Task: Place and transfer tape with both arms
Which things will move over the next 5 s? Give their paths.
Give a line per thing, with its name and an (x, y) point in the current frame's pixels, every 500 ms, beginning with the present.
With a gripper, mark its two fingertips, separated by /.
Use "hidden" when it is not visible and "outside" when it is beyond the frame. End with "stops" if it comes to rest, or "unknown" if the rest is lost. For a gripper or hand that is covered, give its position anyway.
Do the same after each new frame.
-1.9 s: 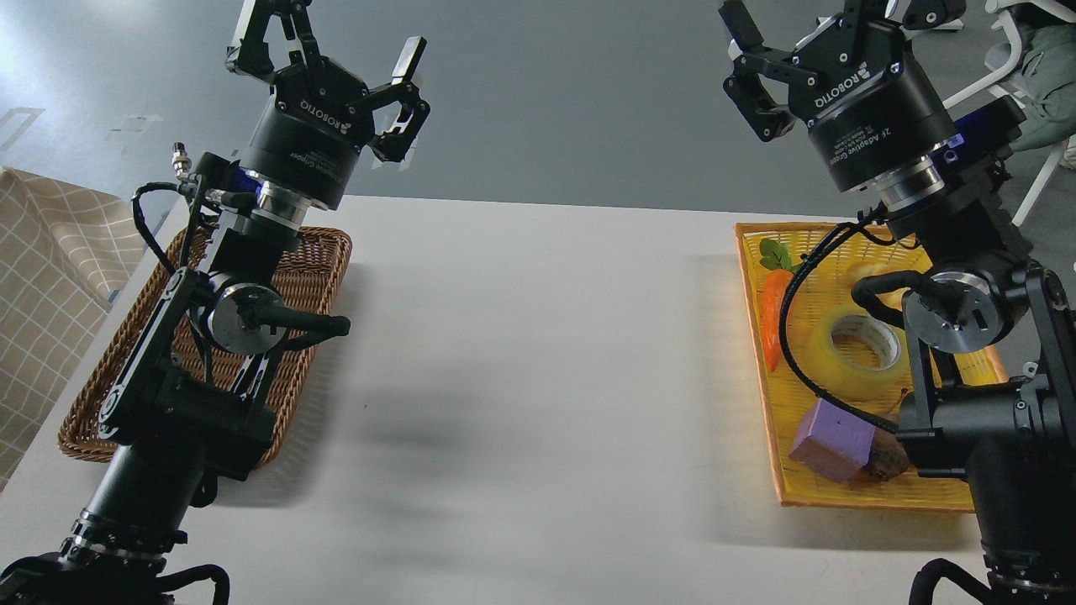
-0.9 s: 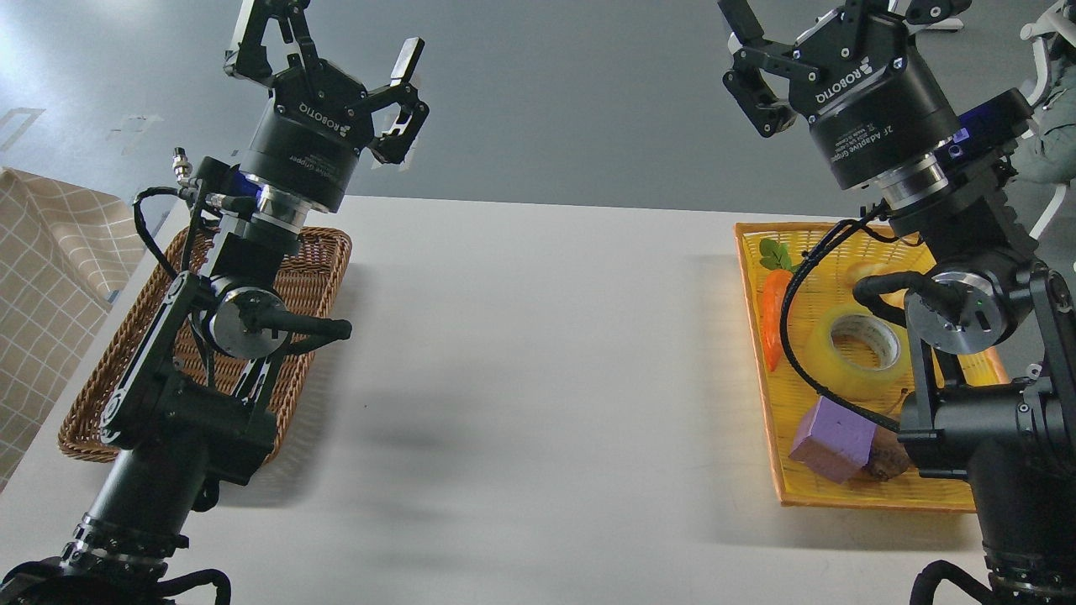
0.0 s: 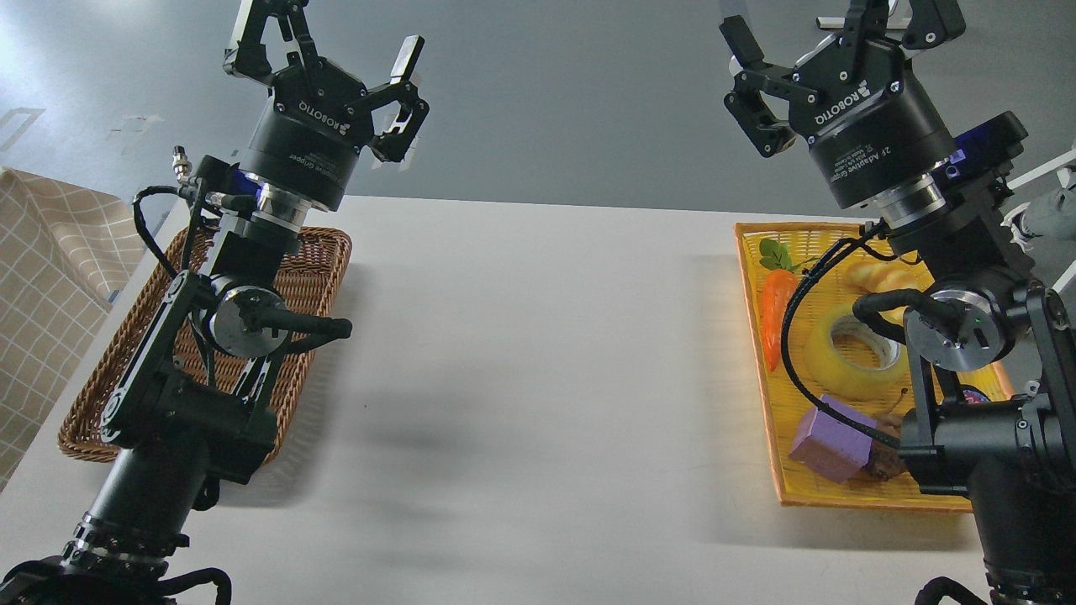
robot's left gripper: outside/(408, 33) outside/(412, 33) outside/(413, 34) outside/(411, 44) outside/(406, 54) outside/(404, 64) (315, 9)/(404, 74) (318, 41)/(403, 102) stops
robot's right gripper: outside/(735, 11) outside/(737, 14) outside/(736, 13) outside/(760, 50) outside/(945, 62) outside (1030, 143)/outside (932, 250)/(999, 264) (891, 303)/(950, 313) (878, 317)/(936, 327) (874, 324)/(928, 333)

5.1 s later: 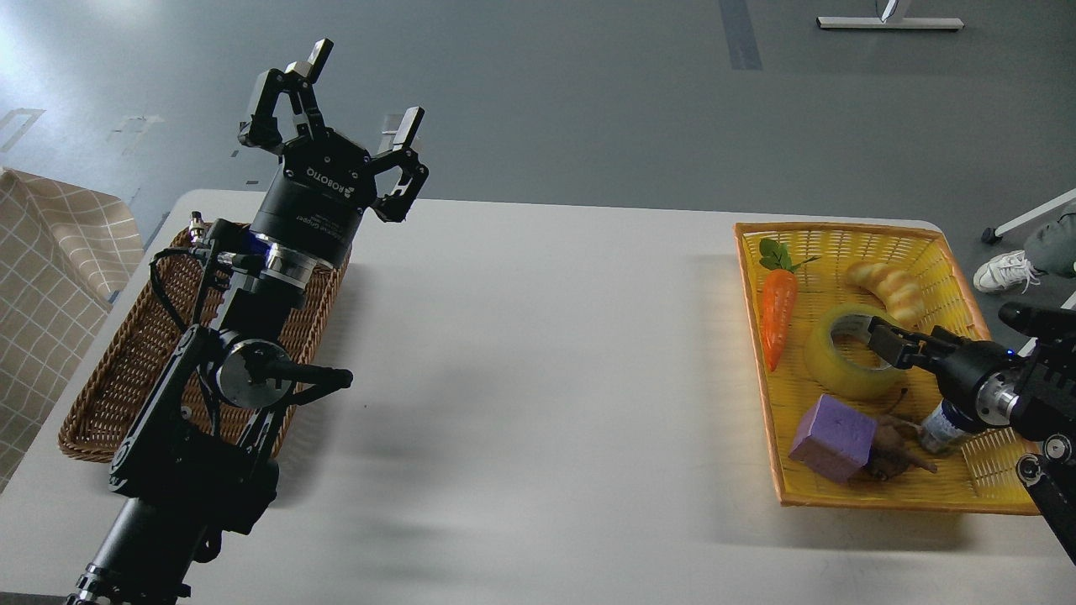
yellow tape roll: (859, 351) (859, 353) (858, 354) (857, 356) (858, 355) (861, 354) (864, 353) (875, 327) (871, 212) (731, 183) (611, 246)
robot's left gripper: (324, 44)/(409, 105) (319, 43)/(405, 104) (318, 44)/(403, 104) (317, 46)/(402, 106) (317, 50)/(402, 110) (319, 56)/(404, 115) (319, 59)/(403, 118) (320, 64)/(404, 122) (322, 63)/(406, 122) (320, 70)/(404, 128) (317, 80)/(399, 137)
robot's right gripper: (873, 324)/(923, 332) (857, 319)/(906, 325) (852, 342)/(893, 347) (877, 354)/(880, 354) (873, 359)/(873, 359) (876, 356)/(876, 356) (887, 349)/(887, 349) (897, 330)/(897, 330) (896, 211)/(896, 211) (761, 166)/(761, 166) (627, 230)/(627, 230)

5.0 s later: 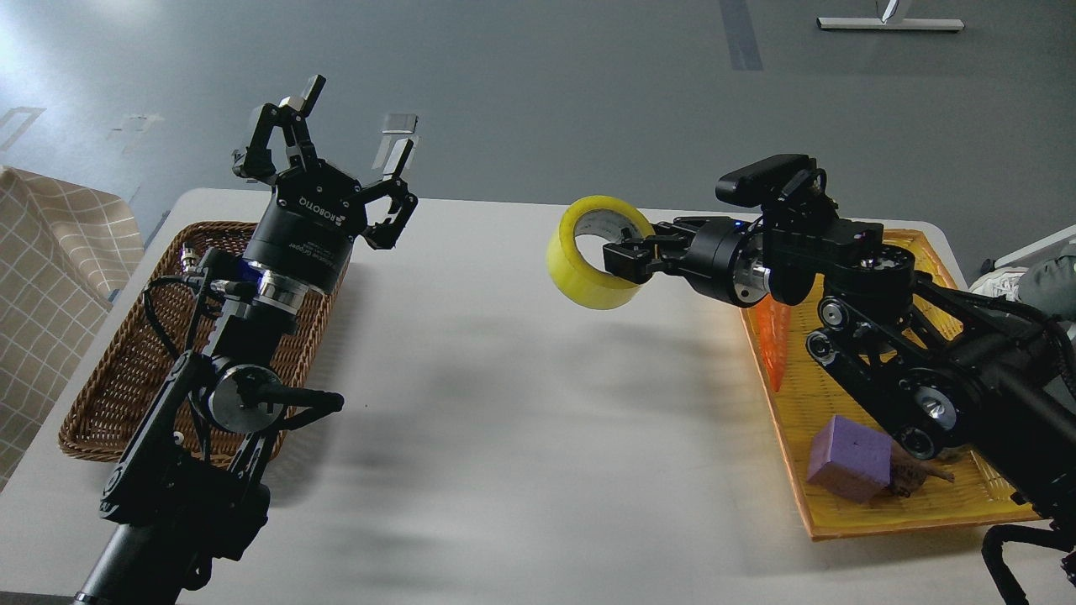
yellow tape roll: (600, 252) (567, 314) (564, 332) (554, 343) (561, 354) (576, 358) (588, 355) stops
robot's left gripper: (316, 80)/(398, 137) (306, 87)/(388, 142) (305, 89)/(388, 144) (299, 90)/(383, 144) (295, 90)/(380, 144) (288, 91)/(373, 145) (289, 98)/(373, 151) (289, 99)/(373, 152) (288, 98)/(372, 151) (306, 96)/(383, 153) (325, 99)/(385, 161)
robot's right gripper: (619, 237)/(619, 237) (585, 297)/(585, 297) (581, 316)/(581, 316) (568, 330)/(568, 330) (579, 344)/(580, 344) (585, 357)/(608, 351) (581, 334)/(622, 325) (568, 267)/(624, 261) (576, 116)/(628, 135) (750, 50)/(764, 101) outside/(937, 46)

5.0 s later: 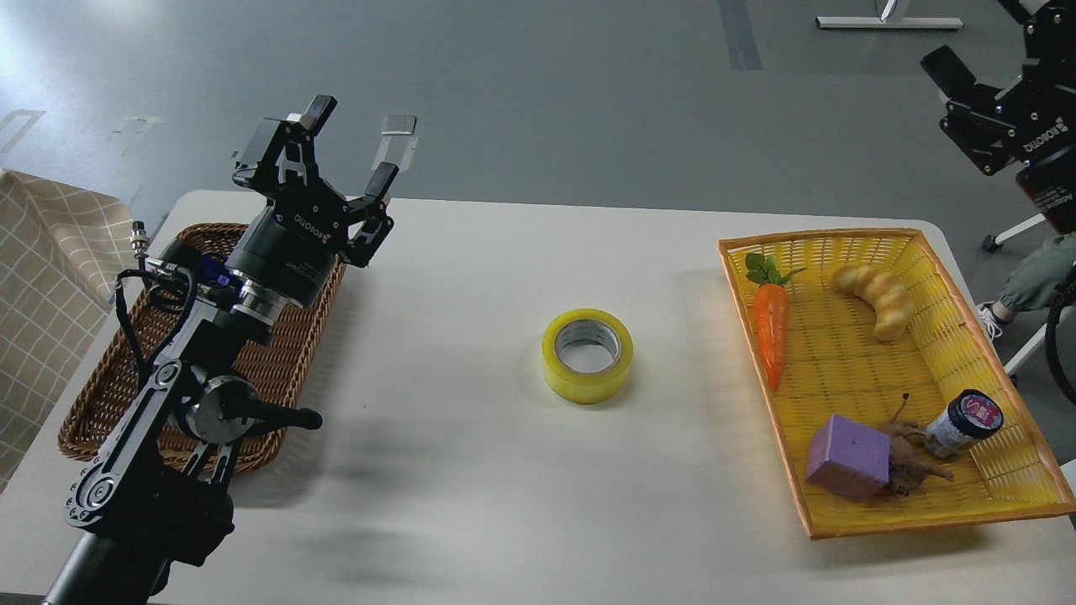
robot's left gripper: (325, 99)/(385, 161) (399, 107)/(433, 167) (503, 160)/(476, 184) (542, 211)/(493, 226) (525, 255)/(470, 259) (555, 312)/(497, 302) (560, 302)/(502, 292) (584, 312)/(526, 301) (597, 325)/(539, 312) (586, 335)/(529, 320) (591, 344)/(534, 326)
robot's right gripper: outside/(929, 51) outside/(991, 8) outside outside outside outside outside/(1073, 16) outside/(1073, 20) outside/(1068, 31) outside/(1069, 37) outside/(1064, 48)

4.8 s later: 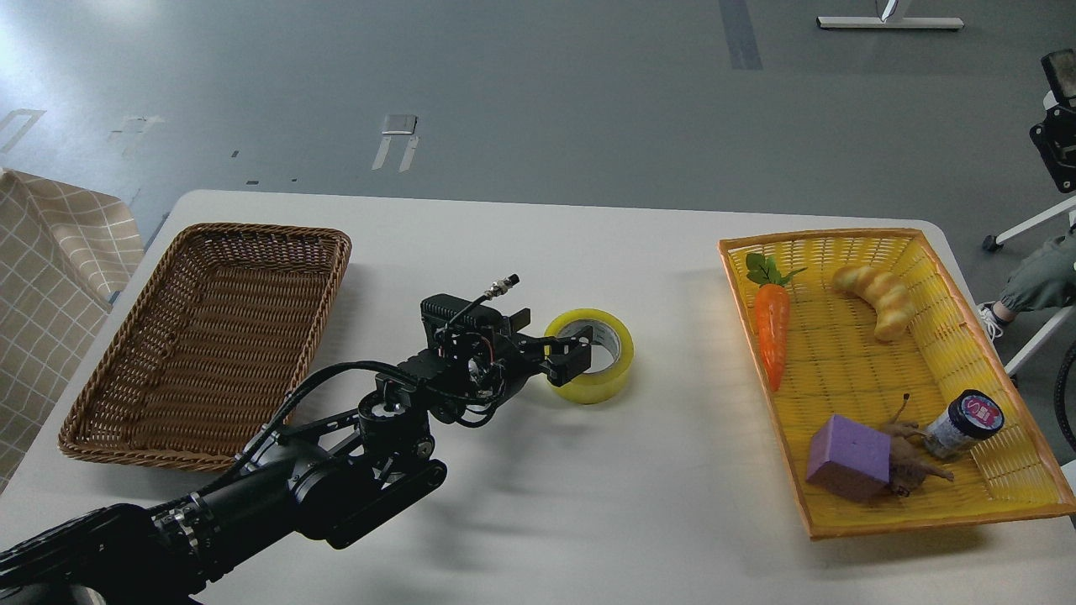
yellow tape roll: (588, 355) (588, 355) (588, 355) (576, 344) (572, 334) (570, 326) (549, 307) (408, 238) (260, 208) (221, 268) (199, 307)
robot's left gripper: (590, 332)/(533, 316) (587, 348)/(531, 329) (584, 350)/(539, 334) (560, 343)/(534, 334) (554, 341)/(539, 336) (558, 317)/(542, 312) (541, 292)/(524, 287) (411, 170)/(393, 164) (239, 180)/(218, 173) (202, 247)/(181, 240) (170, 284)/(147, 278)
robot's right gripper: outside/(1065, 46) outside/(1061, 59) outside/(1058, 69) outside/(1055, 81) outside/(1051, 93) outside/(1047, 96) outside/(1044, 99) outside/(1042, 101) outside/(1030, 107) outside/(1028, 116) outside/(1026, 122)

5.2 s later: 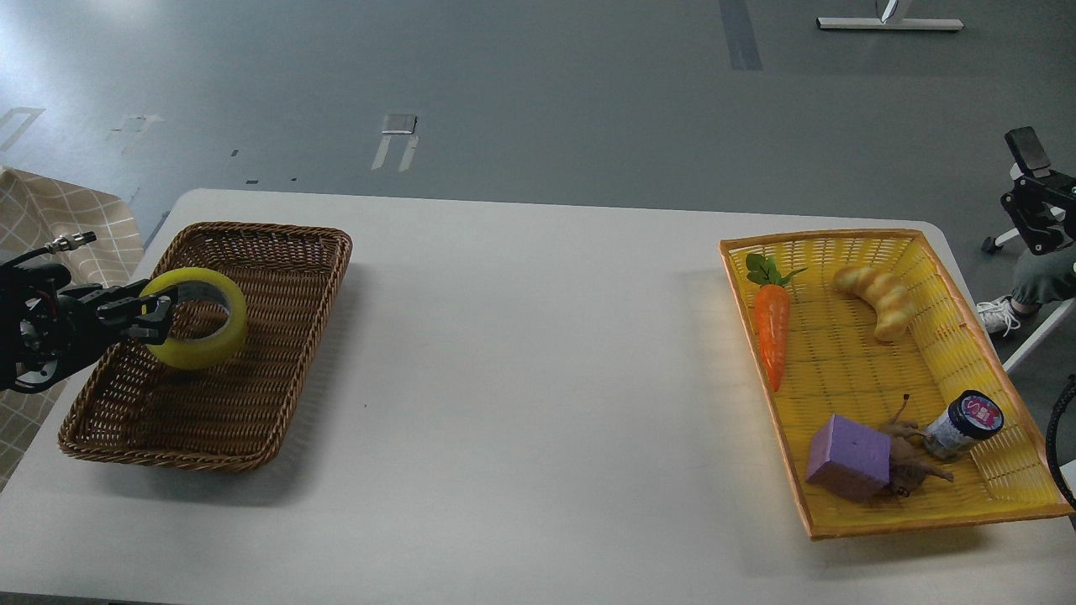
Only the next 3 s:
yellow tape roll: (193, 318) (215, 316) stops
robot's left gripper: (174, 293)/(148, 287) (205, 307)/(145, 294) (201, 302)/(138, 292) (157, 99)/(113, 124) outside outside/(463, 4) outside/(474, 24)
robot's right gripper: outside/(1025, 124) outside/(1022, 133) outside/(1021, 133) outside/(1021, 130) outside/(1023, 113) outside/(1002, 26) outside/(937, 8)

